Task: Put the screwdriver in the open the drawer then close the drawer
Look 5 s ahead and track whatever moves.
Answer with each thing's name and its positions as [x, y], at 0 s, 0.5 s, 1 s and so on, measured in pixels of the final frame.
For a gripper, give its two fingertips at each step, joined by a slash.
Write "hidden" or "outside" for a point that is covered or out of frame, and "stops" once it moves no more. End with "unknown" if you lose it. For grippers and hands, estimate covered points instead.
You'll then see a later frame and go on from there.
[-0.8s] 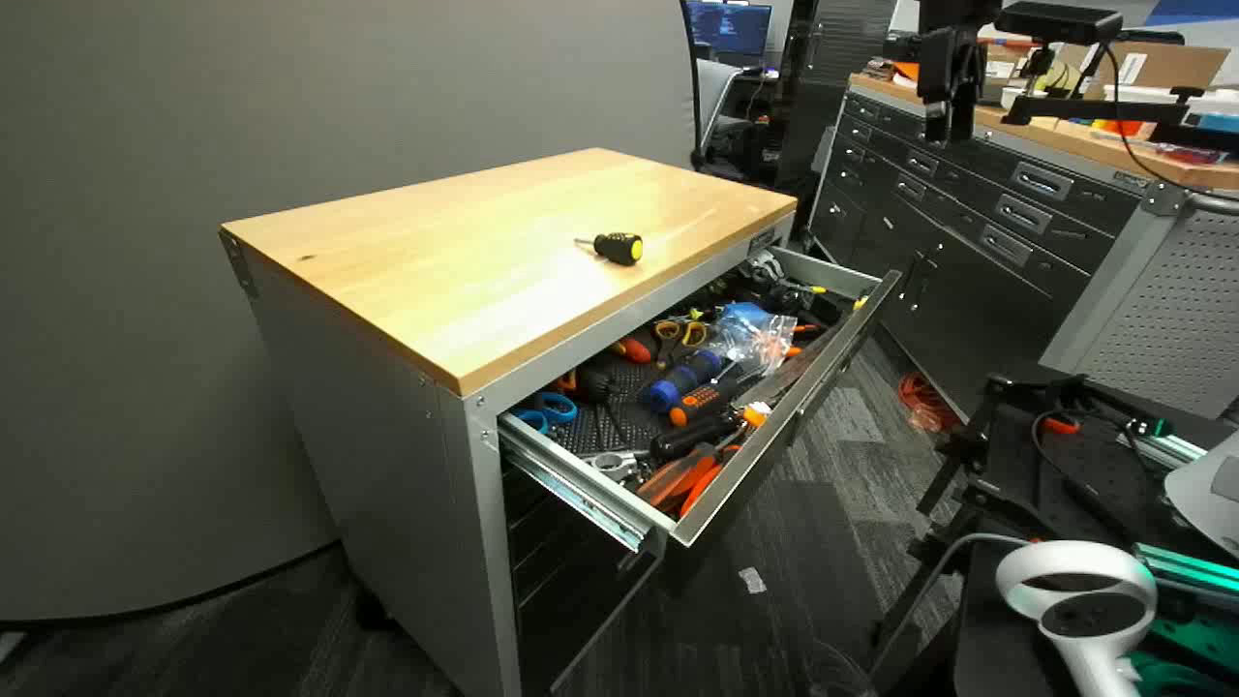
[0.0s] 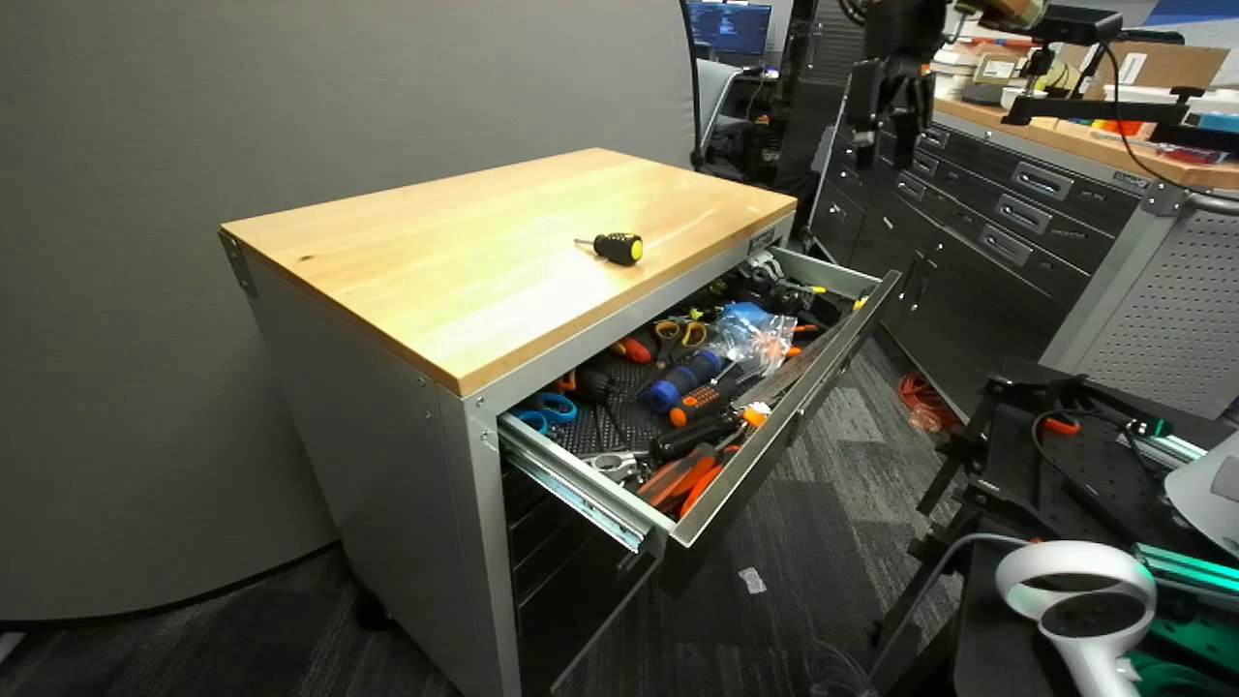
stubby black and yellow screwdriver: [614, 248] [614, 248] [614, 248] [614, 247] [618, 245] [647, 268] [693, 308] [740, 349] [744, 358] [726, 351] [709, 344]
black-fronted metal tool drawer: [701, 397] [701, 397] [701, 397] [701, 397] [701, 397] [701, 397] [701, 397] [701, 397] [691, 396] [676, 396] [660, 395]
gripper: [904, 170]/[870, 171] [772, 224]/[731, 234] [688, 232]/[643, 241] [643, 247]/[595, 255] [618, 249]/[594, 254] [647, 251]/[632, 255] [749, 286]/[735, 293] [774, 315]/[748, 329] [902, 317]/[871, 353] [882, 351]/[864, 369] [821, 355]/[819, 356]

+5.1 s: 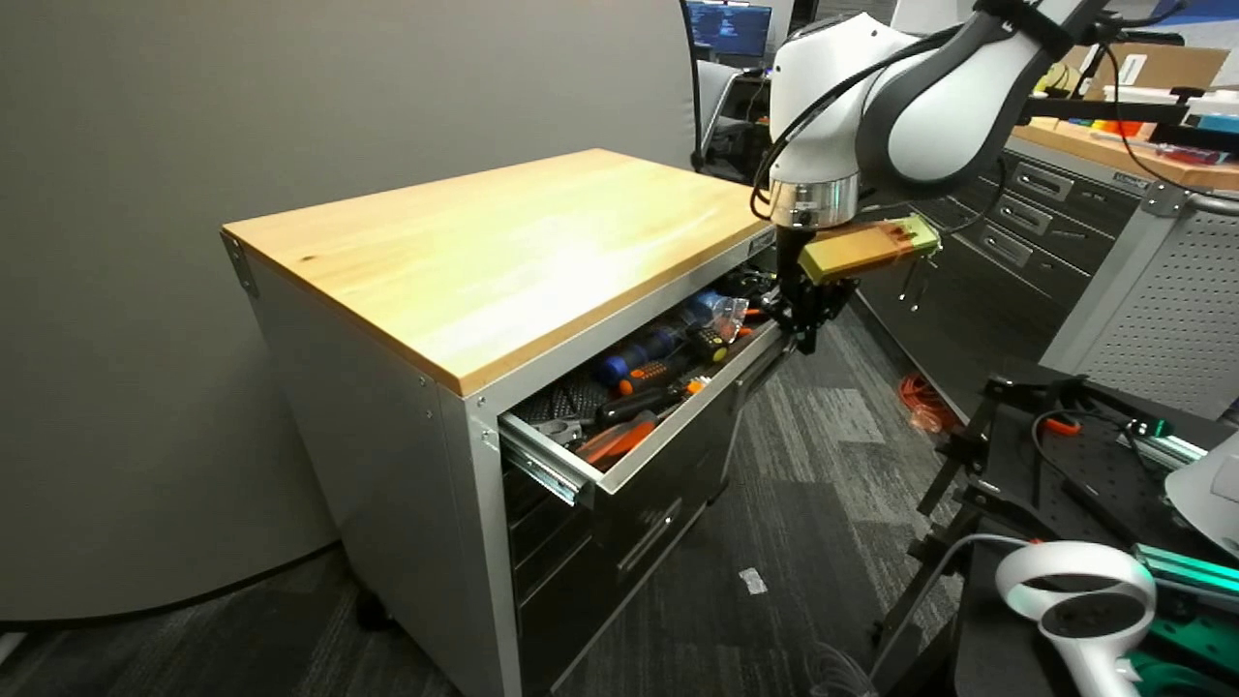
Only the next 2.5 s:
stubby black and yellow screwdriver: [705, 343] [677, 332] [648, 321] hidden hidden hidden
black-fronted metal tool drawer: [656, 395] [644, 390] [631, 385] [624, 381] stops
gripper: [805, 350]/[802, 351] [763, 332]/[759, 332] [736, 324]/[733, 325] [717, 324]/[713, 325] [699, 311]/[695, 311] [732, 329]/[707, 334]

